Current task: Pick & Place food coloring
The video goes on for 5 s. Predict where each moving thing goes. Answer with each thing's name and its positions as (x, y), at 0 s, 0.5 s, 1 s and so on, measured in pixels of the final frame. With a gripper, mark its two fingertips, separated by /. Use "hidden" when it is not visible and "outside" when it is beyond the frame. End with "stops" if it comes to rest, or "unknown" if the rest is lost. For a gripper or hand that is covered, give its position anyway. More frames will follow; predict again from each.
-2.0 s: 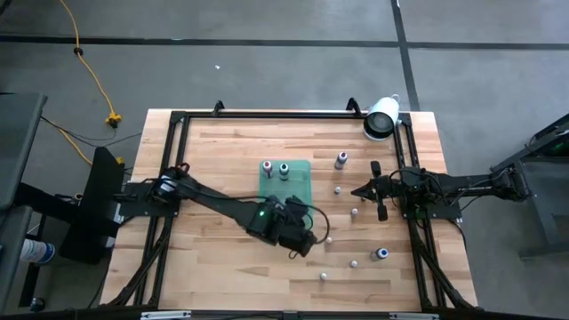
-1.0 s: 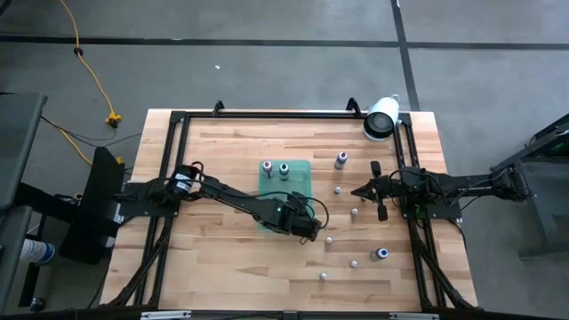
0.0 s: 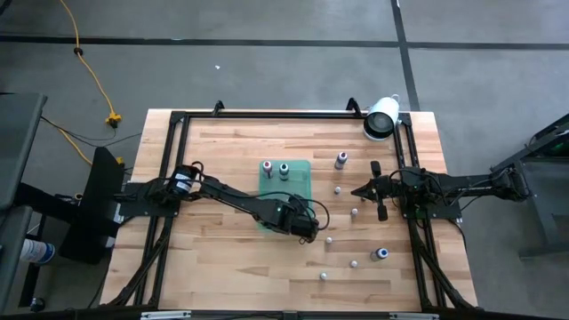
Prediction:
robot's left gripper: (299, 217)/(301, 218) (299, 213)/(307, 221) (313, 203)/(320, 214) (302, 195)/(302, 204) (275, 200)/(275, 200) (259, 202)/(259, 202) (237, 196)/(237, 196) (218, 199)/(218, 199) (217, 193)/(217, 193) (222, 187)/(222, 187) (225, 191)/(225, 191)

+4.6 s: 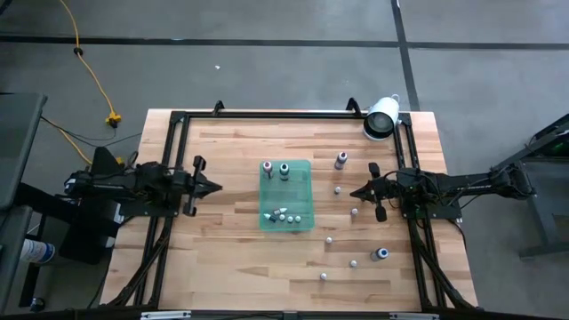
robot's right gripper: (350, 195)/(350, 195) (350, 195)/(350, 195) (350, 195)/(350, 195) (350, 195)/(350, 195) (350, 195)/(350, 195) (350, 195)/(350, 195) (350, 190)/(350, 190) (349, 184)/(349, 184) (351, 181)/(351, 181) (365, 155)/(366, 152) (357, 147)/(363, 137)

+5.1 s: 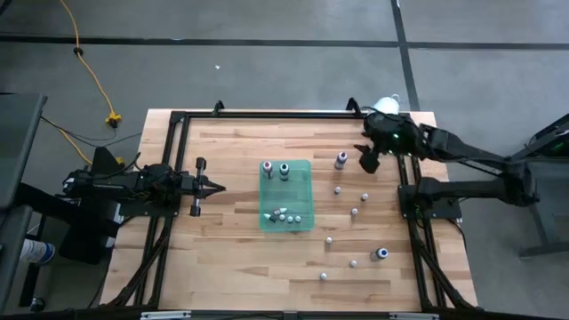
purple food coloring bottle: (340, 161) (340, 161) (340, 161) (340, 161) (340, 161) (340, 161) (340, 161) (340, 161) (340, 161) (336, 156) (322, 160)
robot's right gripper: (353, 146)/(360, 135) (344, 150)/(353, 137) (344, 151)/(355, 139) (347, 158)/(350, 141) (347, 158)/(345, 142) (342, 166)/(341, 150) (341, 163)/(341, 150) (342, 162)/(342, 153) (342, 160)/(342, 155) (338, 153)/(339, 148) (328, 153)/(328, 147)

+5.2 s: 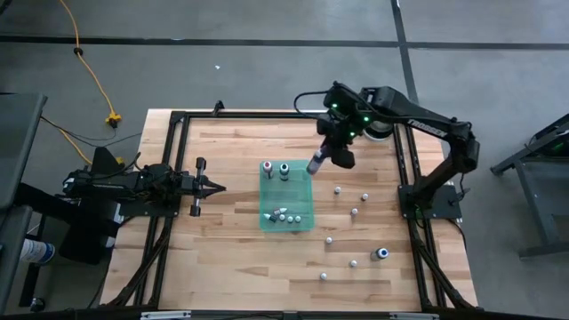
purple food coloring bottle: (316, 163) (303, 176) (299, 173) (296, 170) stops
robot's right gripper: (321, 158)/(320, 152) (306, 171)/(304, 166) (298, 167)/(298, 162) (296, 167)/(296, 161) (295, 167)/(296, 160) (295, 168)/(296, 161) (302, 164)/(302, 156) (329, 172)/(327, 156) (381, 208)/(375, 187) (405, 249)/(394, 230) (397, 264)/(382, 245)

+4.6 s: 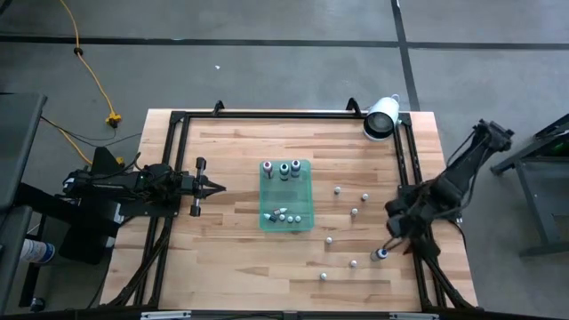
blue food coloring bottle: (379, 254) (379, 254) (379, 254) (379, 254) (379, 254) (379, 254) (374, 252) (369, 249) (351, 236) hidden hidden
robot's right gripper: (404, 255)/(391, 236) (394, 265)/(380, 247) (389, 263)/(375, 245) (387, 261)/(377, 248) (386, 259)/(379, 250) (385, 258)/(380, 252) (385, 260)/(380, 254) (379, 254)/(375, 248) (356, 236)/(354, 229) (302, 203)/(302, 197) (295, 183)/(298, 178)

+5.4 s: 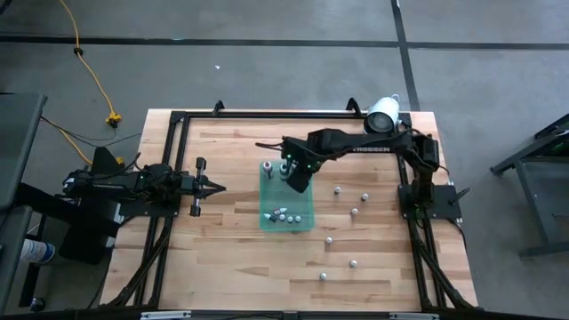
robot's right gripper: (302, 173)/(305, 169) (304, 164)/(307, 159) (303, 164)/(306, 159) (303, 165)/(307, 161) (300, 164)/(304, 160) (301, 165)/(305, 160) (300, 167)/(305, 164) (300, 166)/(306, 161) (299, 164)/(308, 155) (333, 173)/(339, 160) (339, 190)/(349, 182)

